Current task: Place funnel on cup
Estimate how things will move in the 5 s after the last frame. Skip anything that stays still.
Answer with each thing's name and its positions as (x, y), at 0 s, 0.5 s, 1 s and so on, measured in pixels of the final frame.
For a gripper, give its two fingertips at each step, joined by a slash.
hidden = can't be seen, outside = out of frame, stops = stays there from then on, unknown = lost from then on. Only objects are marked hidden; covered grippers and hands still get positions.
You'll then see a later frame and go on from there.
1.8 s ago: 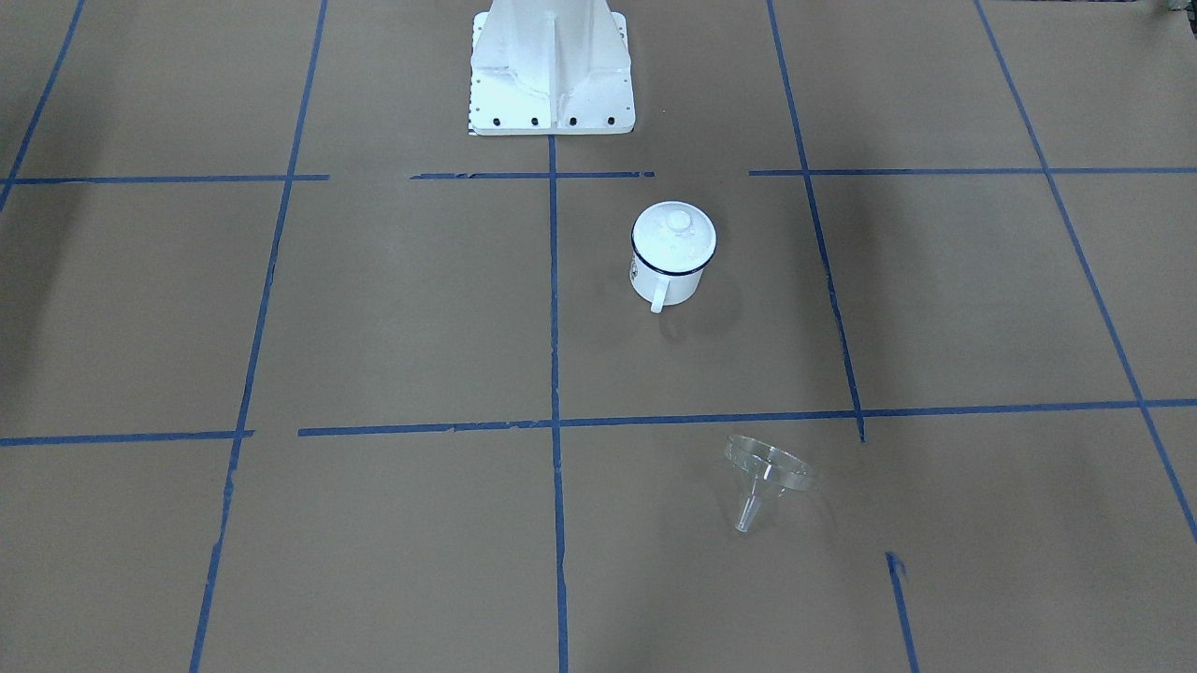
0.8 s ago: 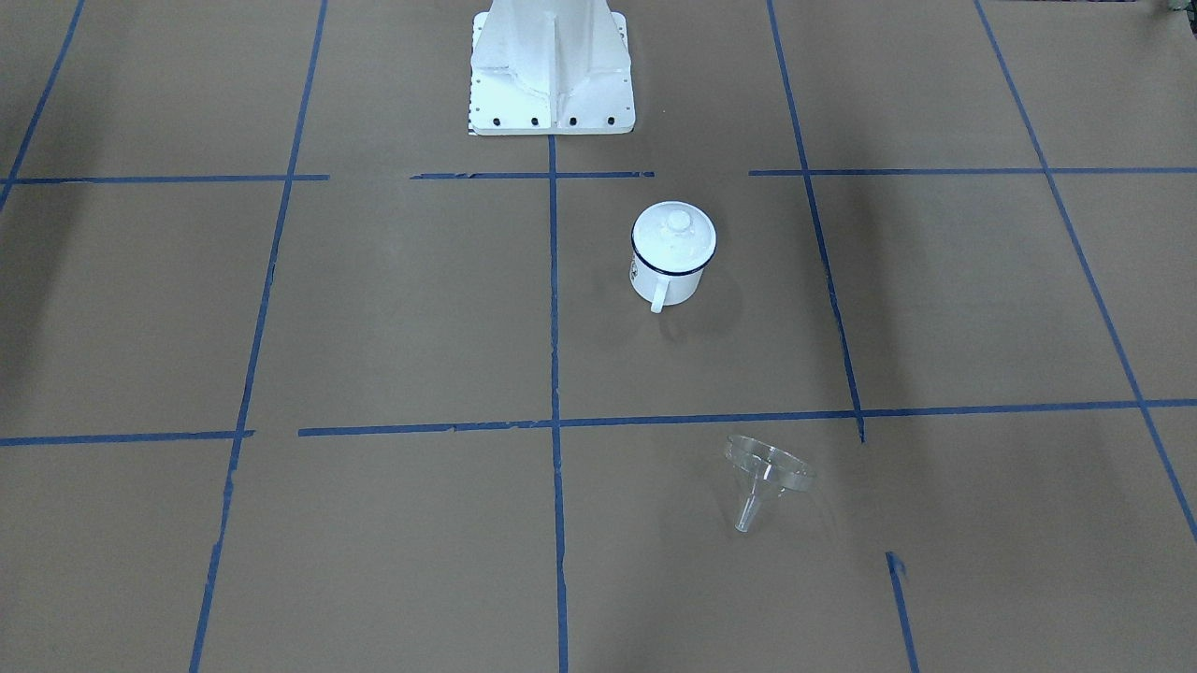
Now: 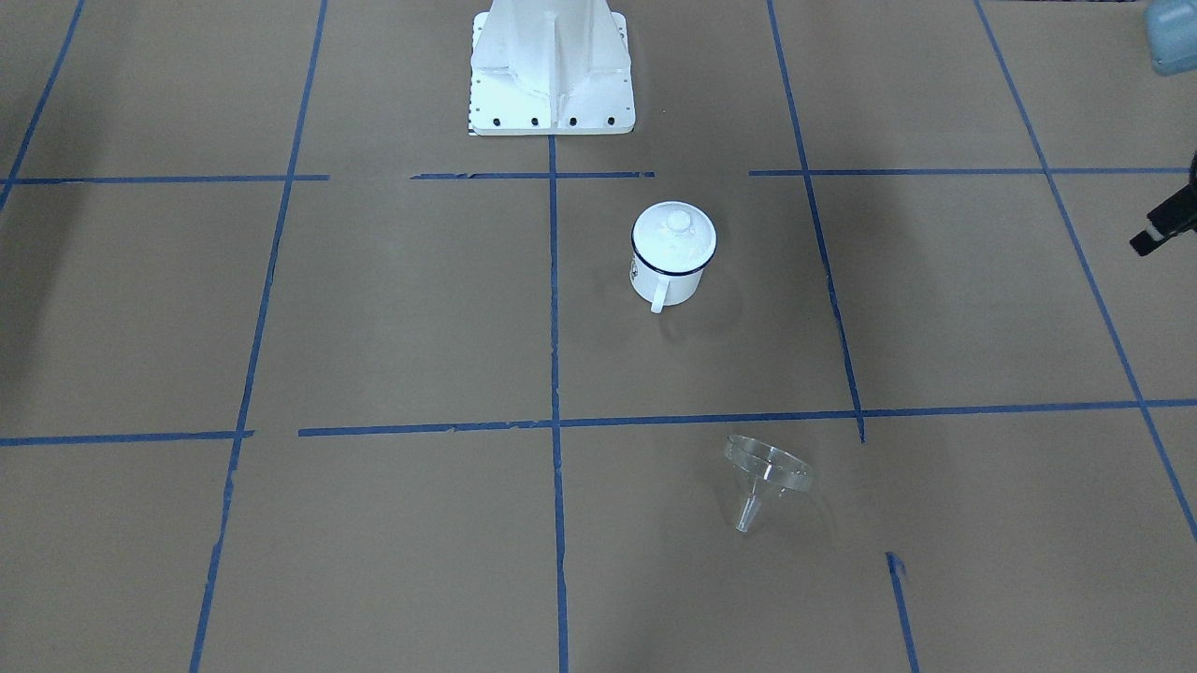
white round lid: (673, 234) (673, 234) (673, 234) (673, 234) (673, 234) (673, 234) (673, 234) (673, 234) (678, 233) (718, 228) (767, 233)
robot's left gripper: (1190, 235)/(1133, 250) (969, 259)/(923, 291) (783, 230)/(736, 270) (705, 202)/(660, 239) (696, 202)/(656, 235) (702, 211)/(665, 241) (697, 212)/(665, 239) (694, 213)/(664, 237) (687, 216)/(666, 233) (716, 210)/(698, 224) (793, 212)/(777, 225)

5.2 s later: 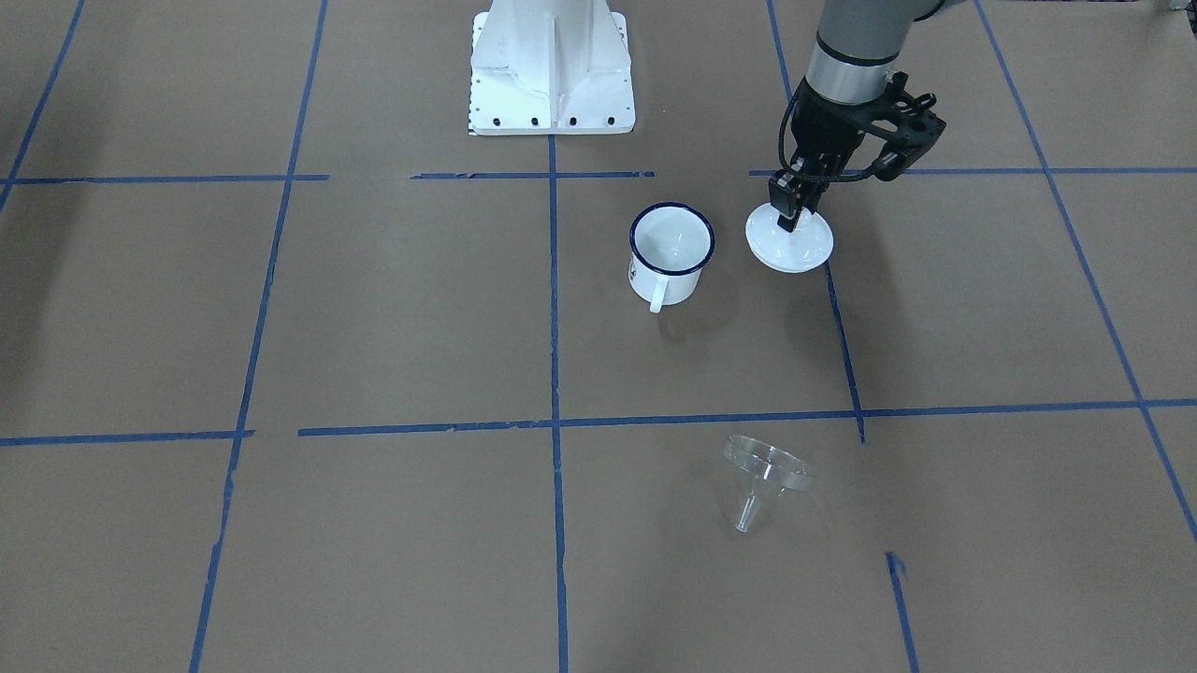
robot's left gripper: (808, 223)/(792, 237) (793, 228)/(778, 241) (783, 223)/(767, 236) (799, 211)/(759, 242) (841, 264)/(809, 299) (822, 348)/(815, 386) (813, 419)/(827, 456) (805, 446)/(829, 484) (783, 447)/(805, 485) (777, 461)/(795, 496) (777, 475)/(788, 497)

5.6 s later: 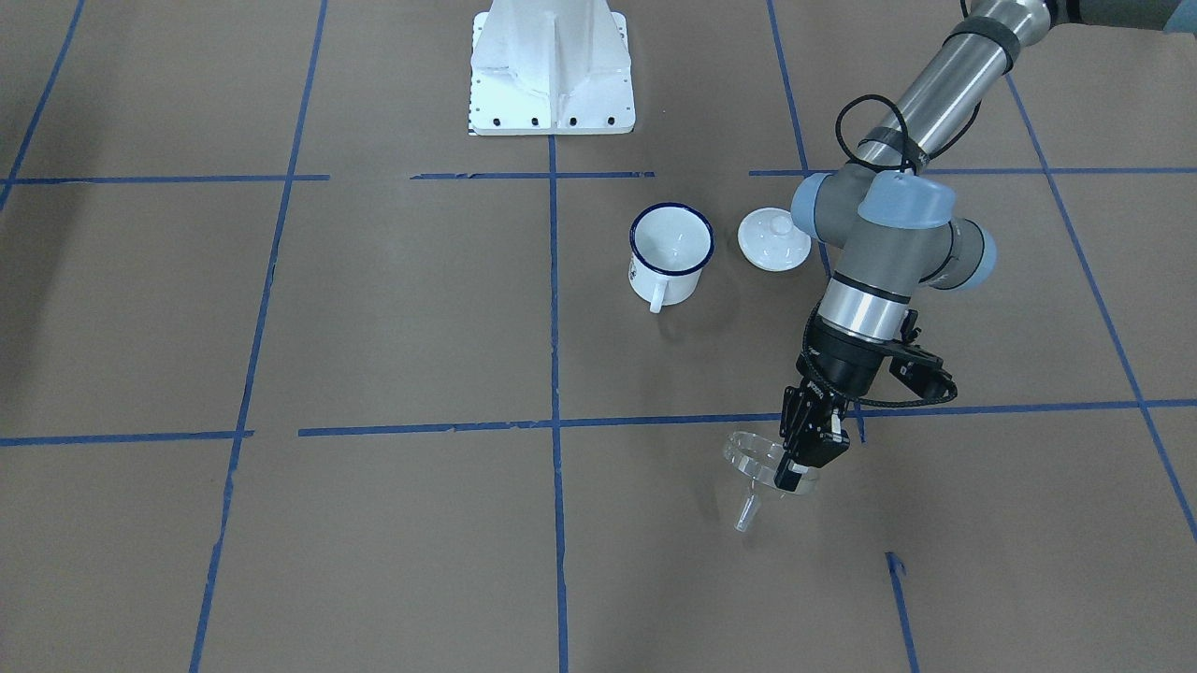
clear funnel: (763, 475) (743, 368) (723, 261) (704, 210) (687, 222) (673, 232) stops
robot's left gripper: (784, 485)/(785, 487) (758, 402)/(758, 404) (728, 282)/(728, 284) (674, 212)/(673, 214) (668, 222)/(667, 224) (661, 245)/(660, 247) (660, 249)/(659, 251) (652, 254)/(651, 256) (651, 257)/(649, 259) (651, 262)/(650, 264) (658, 254)/(644, 269)

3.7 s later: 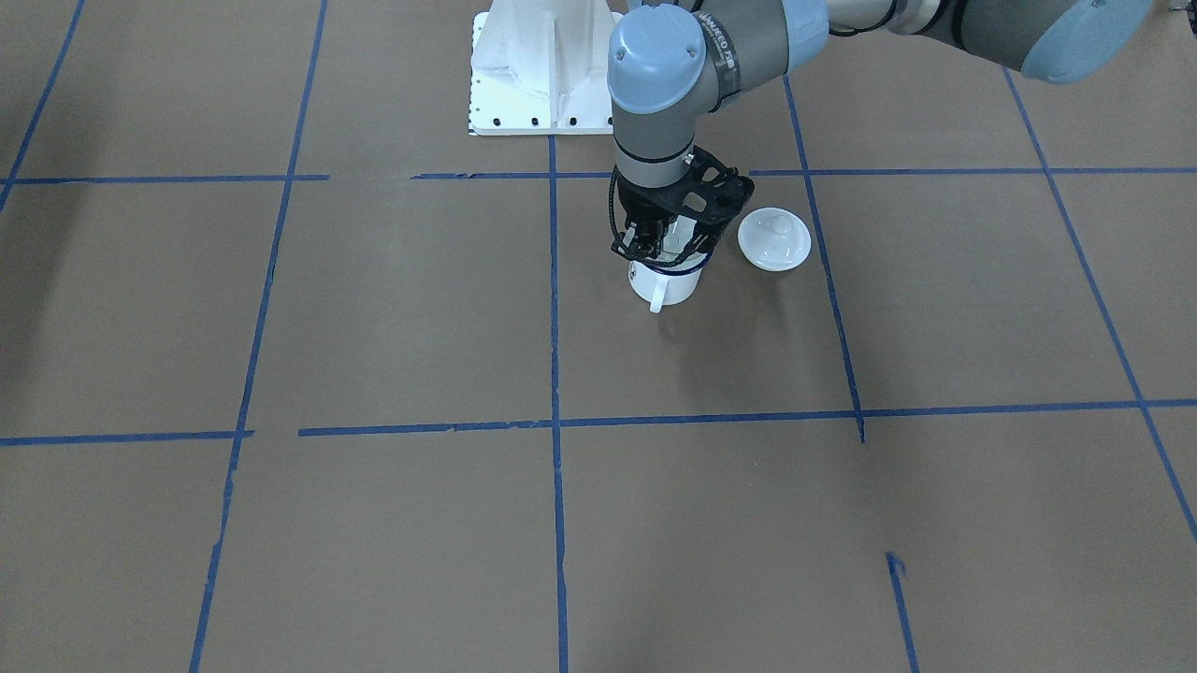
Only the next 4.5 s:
robot's left gripper: (651, 255)/(650, 257) (650, 259)/(649, 261) (652, 262)/(650, 264) (667, 247)/(644, 270) (838, 265)/(776, 301) (1124, 282)/(1048, 301) outside outside outside outside

